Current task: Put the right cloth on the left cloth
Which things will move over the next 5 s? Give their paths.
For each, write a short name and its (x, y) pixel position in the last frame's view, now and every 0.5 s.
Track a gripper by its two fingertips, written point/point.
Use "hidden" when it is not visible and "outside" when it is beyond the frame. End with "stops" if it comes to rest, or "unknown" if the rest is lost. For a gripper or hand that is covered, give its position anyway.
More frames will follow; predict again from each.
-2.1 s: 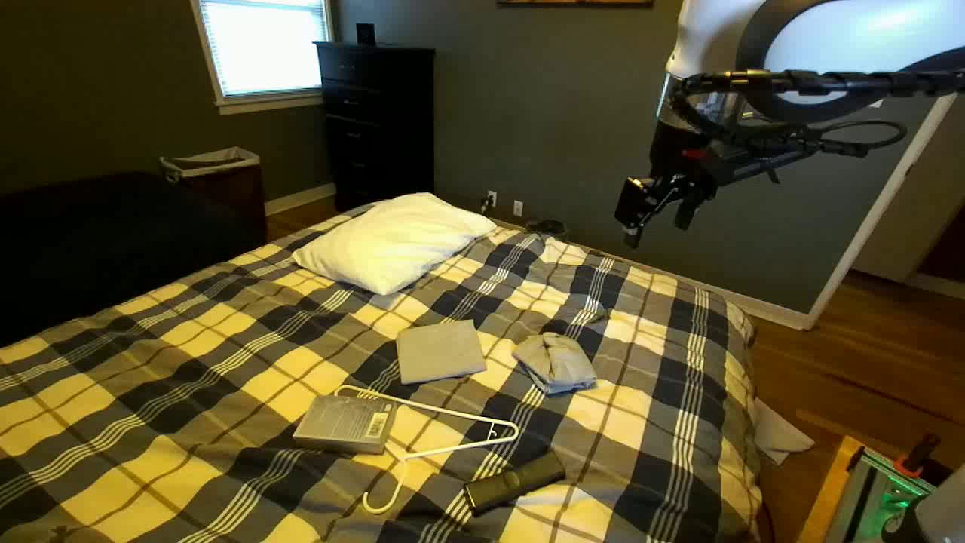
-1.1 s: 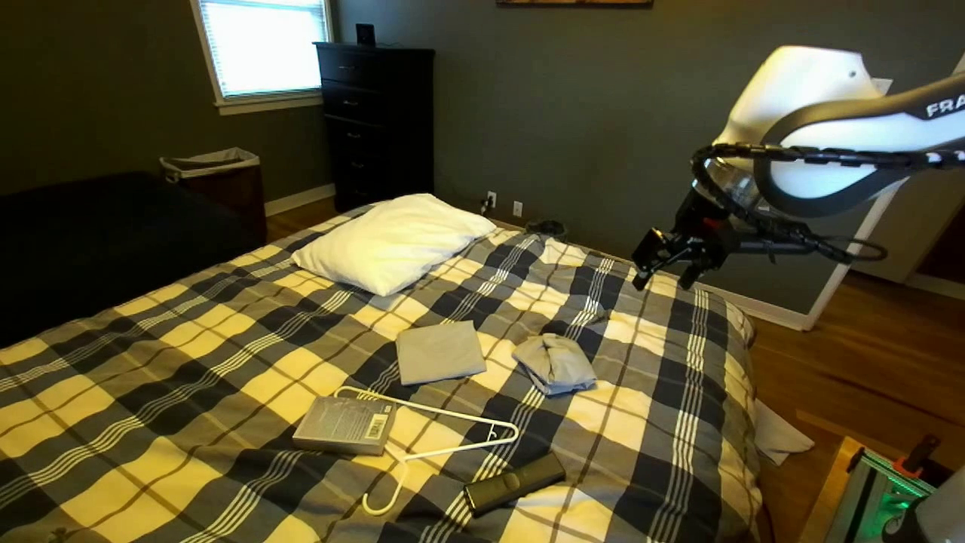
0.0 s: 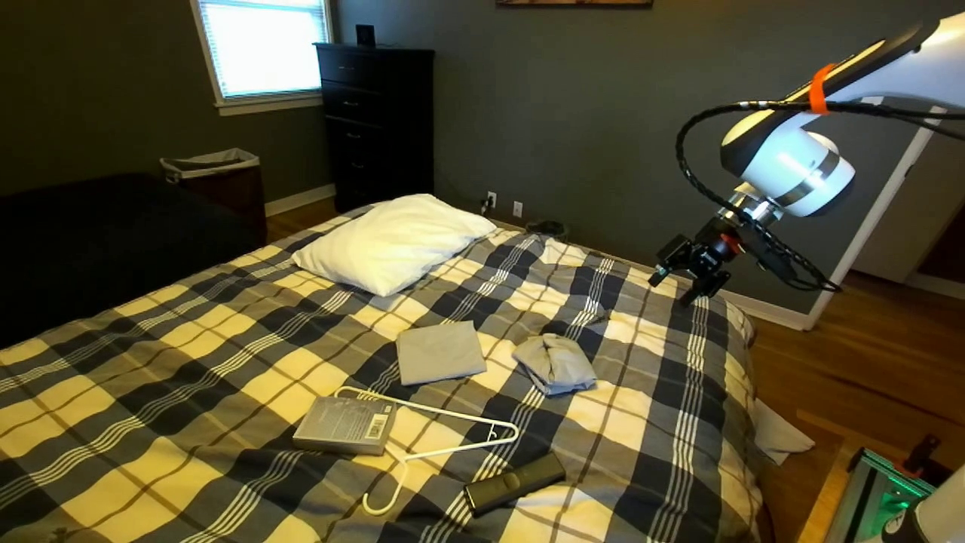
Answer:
crumpled grey cloth: (555, 363) (555, 363) (555, 363) (555, 363) (555, 363) (555, 363) (550, 363) (543, 321) (523, 270) (497, 258) (478, 281)
gripper: (680, 305)/(653, 287) (666, 315)/(638, 294) (640, 341)/(612, 320) (609, 353)/(581, 335) (594, 357)/(565, 343) (575, 360)/(549, 346) (561, 357)/(550, 352) (547, 303)/(545, 302) (536, 261)/(535, 259) (496, 237)/(495, 234) (456, 262)/(454, 259)

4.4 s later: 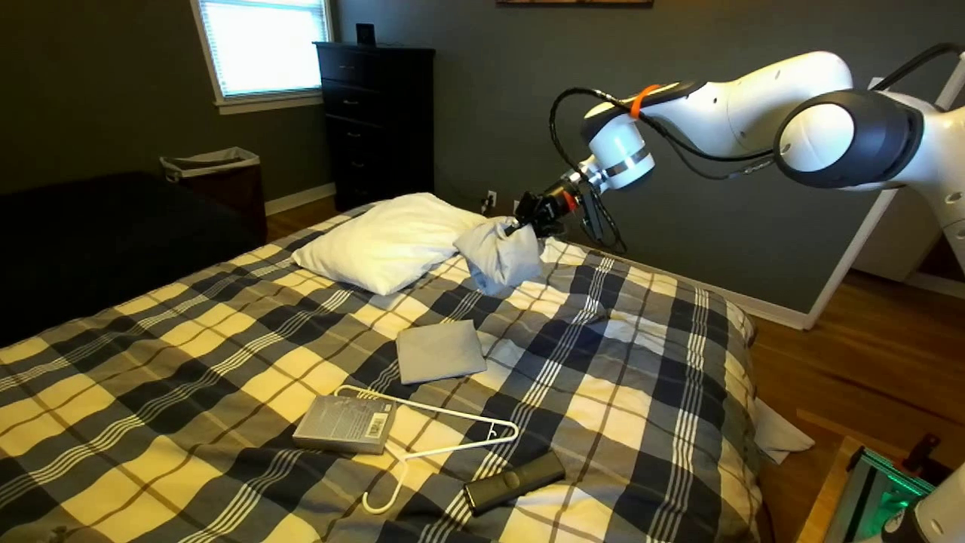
crumpled grey cloth: (501, 253) (482, 277) (463, 300) (448, 318) (449, 317) (450, 323) (452, 334) (453, 345) (455, 350) stops
gripper: (508, 241)/(506, 238) (461, 253)/(459, 250) (454, 291)/(451, 287) (457, 309)/(454, 306) (460, 308)/(457, 305) (454, 307)/(452, 303) (454, 324)/(451, 322) (474, 334)/(464, 323) (498, 311)/(484, 292) (473, 318)/(453, 297) (468, 349)/(446, 329)

